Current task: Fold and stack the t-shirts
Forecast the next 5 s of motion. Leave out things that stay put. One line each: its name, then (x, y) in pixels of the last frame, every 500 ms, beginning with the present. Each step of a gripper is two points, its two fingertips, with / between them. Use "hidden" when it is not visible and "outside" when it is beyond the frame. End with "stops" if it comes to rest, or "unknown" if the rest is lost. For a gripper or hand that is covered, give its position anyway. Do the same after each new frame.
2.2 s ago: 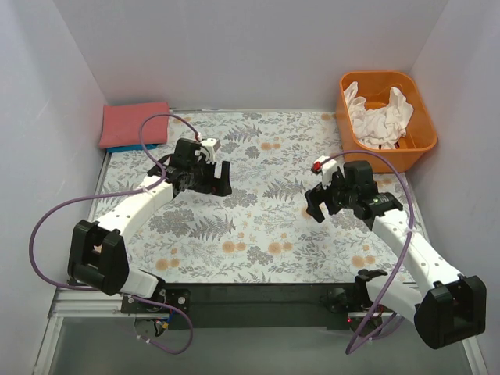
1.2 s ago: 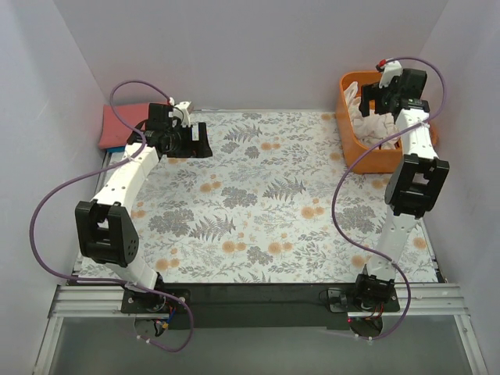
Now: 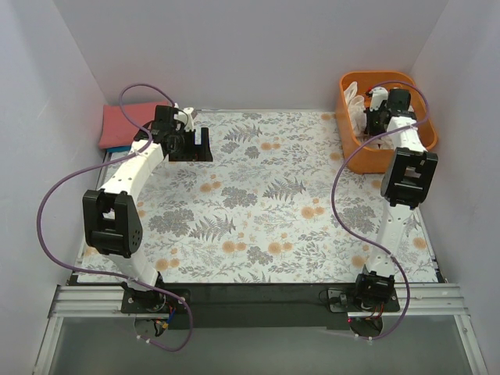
white Coca-Cola t-shirt: (377, 119) (373, 100) (322, 111) (282, 182) (274, 202) (274, 202) (279, 208) (286, 216) (286, 216) (286, 215) (275, 213)
robot's left gripper: (197, 165)/(215, 150) (200, 154)/(217, 138) (192, 144)/(207, 126) (193, 161)/(210, 146) (220, 215)/(236, 213) (216, 213)/(219, 214) (193, 185)/(201, 181) (230, 216)/(241, 214) (251, 235)/(259, 246) (262, 246)/(265, 258) (241, 235)/(241, 235)
robot's right gripper: (368, 129)/(368, 129) (386, 66)/(386, 66) (341, 59)/(342, 59) (291, 166)/(306, 145) (307, 205)/(315, 192) (311, 204)/(315, 197) (298, 241)/(297, 232) (316, 230)/(319, 216) (325, 235)/(331, 222) (334, 228)/(342, 216) (337, 231)/(344, 220)

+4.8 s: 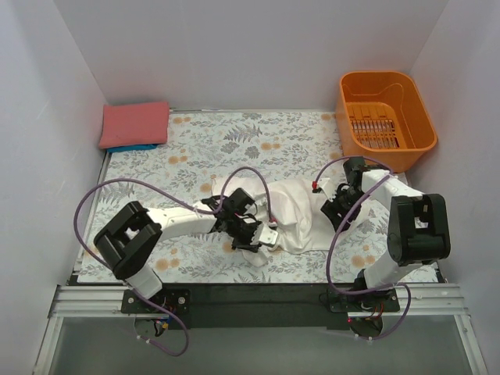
white Coca-Cola t-shirt: (286, 214) (265, 211) (243, 208) (230, 206) (231, 205) (233, 186) (234, 151) (229, 165) (222, 161) (218, 164) (229, 175)
robot's left gripper: (255, 257)/(255, 257) (199, 196)/(199, 196) (142, 154)/(142, 154) (148, 161)/(148, 161) (149, 163)/(149, 163) (147, 151)/(147, 151) (121, 113)/(121, 113) (111, 96)/(111, 96) (122, 110)/(122, 110) (126, 126)/(126, 126) (147, 113)/(147, 113)
robot's right gripper: (336, 232)/(344, 220) (336, 218)/(343, 207) (335, 208)/(343, 198) (313, 218)/(319, 205) (312, 230)/(316, 221) (324, 184)/(324, 184) (360, 125)/(360, 125) (374, 121)/(374, 121) (349, 126)/(349, 126) (328, 140)/(328, 140) (330, 160)/(330, 160)

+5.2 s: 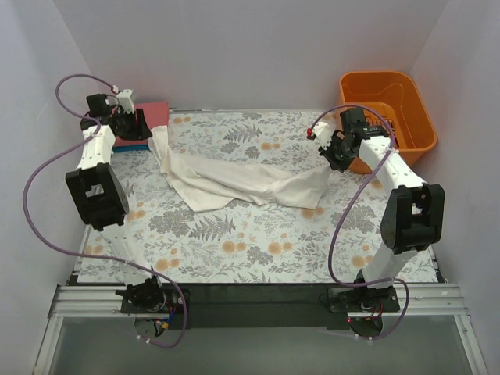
white Coca-Cola t-shirt: (234, 180) (234, 180) (234, 180) (237, 185) (240, 193) (238, 194) (238, 194) (238, 194) (238, 194) (238, 192) (239, 187)
robot's left gripper: (149, 134)/(156, 128) (205, 202)/(215, 205) (203, 215)/(211, 220) (205, 224)/(205, 224) (202, 193)/(205, 193) (192, 183)/(201, 183) (204, 192)/(214, 195) (201, 196)/(210, 200) (206, 201)/(213, 204) (204, 191)/(204, 191) (187, 169)/(187, 169)
robot's right gripper: (333, 167)/(333, 167) (333, 168)/(333, 168) (333, 180)/(333, 180) (335, 184)/(335, 184) (338, 190)/(338, 190) (337, 191)/(337, 191) stops

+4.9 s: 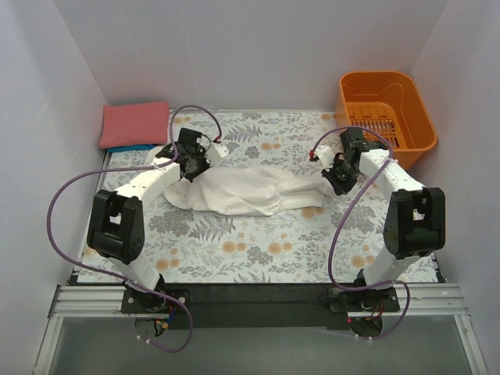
white Coca-Cola t-shirt: (238, 189) (236, 186) (233, 185) (233, 185) (232, 176) (233, 154) (246, 156) (246, 149) (248, 84) (261, 88) (253, 125)
robot's left gripper: (197, 176)/(197, 176) (168, 163)/(168, 163) (170, 170)/(170, 170) (170, 171)/(170, 171) (170, 172)/(170, 172) (147, 110)/(147, 110) (133, 119)/(133, 119) (135, 80)/(135, 80) (129, 0)/(129, 0) (153, 84)/(153, 84) (163, 114)/(163, 114)
robot's right gripper: (337, 193)/(337, 193) (326, 195)/(326, 195) (325, 200)/(325, 200) (322, 205)/(330, 198) (324, 205)/(324, 205) (344, 133)/(344, 133) (377, 117)/(377, 117) (378, 63)/(378, 63) outside (354, 74)/(354, 74) (349, 91)/(349, 91)

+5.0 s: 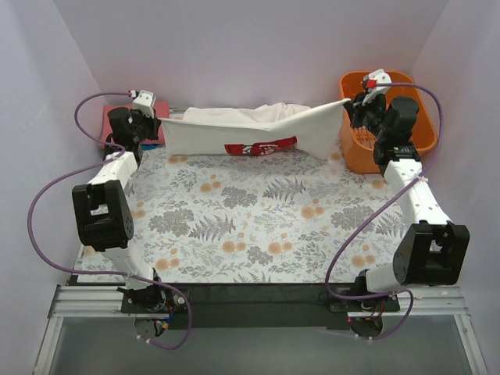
white Coca-Cola t-shirt: (254, 130) (246, 73) (253, 96) (245, 120) (248, 67) (256, 98) (251, 135) (249, 164) (248, 187) stops
robot's left gripper: (164, 120)/(164, 120) (113, 37)/(113, 37) (81, 16)/(81, 16) (134, 17)/(134, 17) outside (161, 96)/(161, 96) (152, 102)/(152, 102) (167, 230)/(167, 230) (158, 213)/(165, 215) (169, 213)/(176, 212) (165, 219)/(168, 219)
robot's right gripper: (347, 100)/(347, 100) (399, 11)/(399, 11) outside outside outside (341, 88)/(341, 88) (348, 90)/(348, 90) (345, 214)/(345, 210) (337, 221)/(338, 202) (319, 204)/(322, 199) (332, 233)/(333, 229)

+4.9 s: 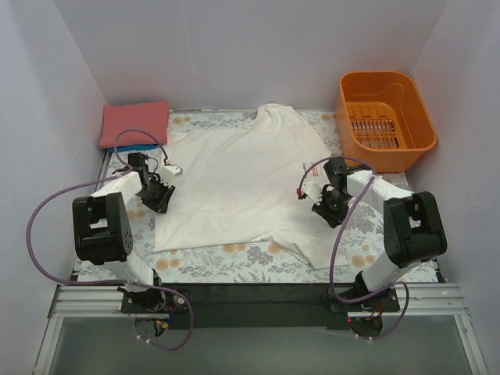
white Coca-Cola t-shirt: (248, 187) (246, 191) (246, 195) (247, 203) stops
robot's left gripper: (167, 214)/(171, 214) (164, 201)/(168, 200) (169, 195)/(174, 193) (170, 203)/(175, 202) (164, 153)/(172, 149) (166, 147)/(174, 141) (165, 153)/(175, 145) (165, 158)/(175, 150) stops
robot's right gripper: (331, 226)/(333, 222) (316, 192)/(317, 190) (318, 192)/(319, 191) (330, 224)/(330, 223) (309, 144)/(313, 139) (297, 125)/(307, 119) (298, 133)/(309, 127) (298, 140)/(307, 133) (297, 140)/(307, 133) (300, 129)/(310, 125) (298, 134)/(306, 128)

